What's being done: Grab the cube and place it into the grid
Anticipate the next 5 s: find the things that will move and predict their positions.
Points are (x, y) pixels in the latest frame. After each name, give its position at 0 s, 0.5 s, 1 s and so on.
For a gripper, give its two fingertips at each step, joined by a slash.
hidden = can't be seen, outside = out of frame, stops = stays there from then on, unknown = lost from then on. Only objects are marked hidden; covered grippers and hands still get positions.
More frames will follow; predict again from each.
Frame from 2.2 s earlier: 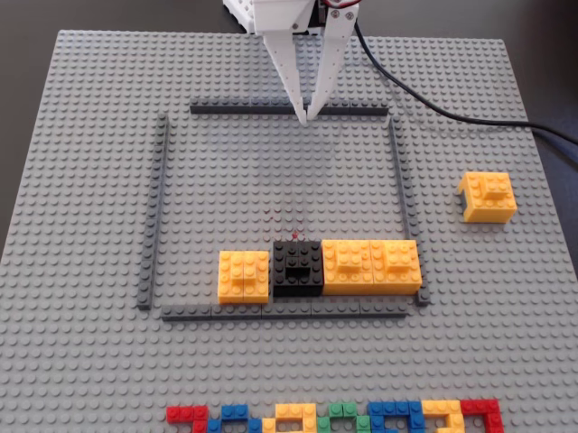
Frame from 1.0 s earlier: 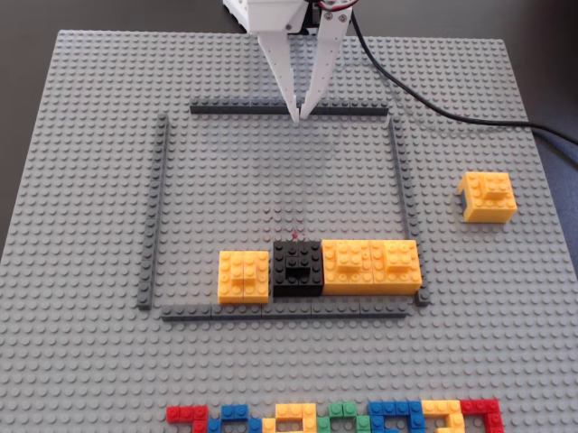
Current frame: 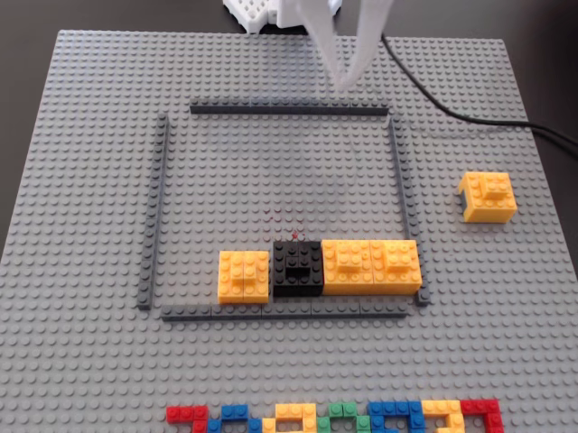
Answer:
yellow brick cube: (488, 197) (488, 197) (488, 197) (488, 197) (488, 197) (488, 197) (488, 197) (487, 198) (496, 170) (514, 125) (467, 78)
white robot gripper: (340, 89)/(347, 87) (424, 58)/(431, 55) (489, 90)/(497, 85) (496, 138)/(544, 133) (491, 172)/(569, 169) (485, 181)/(565, 180) (480, 187)/(538, 186) (478, 189)/(511, 187) (486, 160)/(519, 157) (502, 112)/(537, 107) (452, 62)/(491, 55)

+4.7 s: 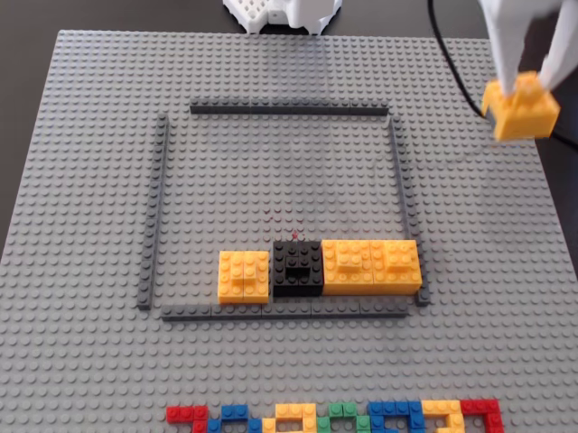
yellow brick cube: (521, 106) (432, 60) (279, 105) (241, 155) (203, 205) (173, 248) (178, 261) (183, 274) (186, 278) stops
white robot gripper: (508, 93)/(545, 87) (414, 41)/(456, 33) (258, 82)/(303, 83) (222, 138)/(262, 139) (187, 194)/(221, 194) (159, 241)/(190, 241) (163, 253)/(194, 254) (167, 265)/(199, 266) (168, 269)/(210, 270) (167, 268)/(225, 269) (165, 267)/(232, 269)

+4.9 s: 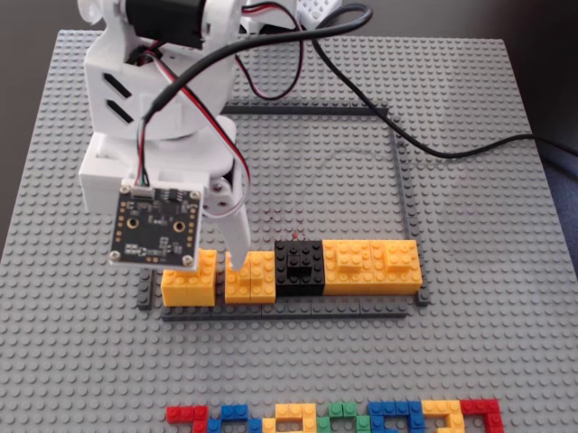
white robot gripper: (166, 267)/(237, 268) (161, 265)/(213, 272) (160, 264)/(203, 272) (158, 262)/(204, 270) (180, 216)/(209, 219) (203, 171)/(212, 170) outside outside outside (285, 62)/(291, 59) (281, 115)/(287, 111)

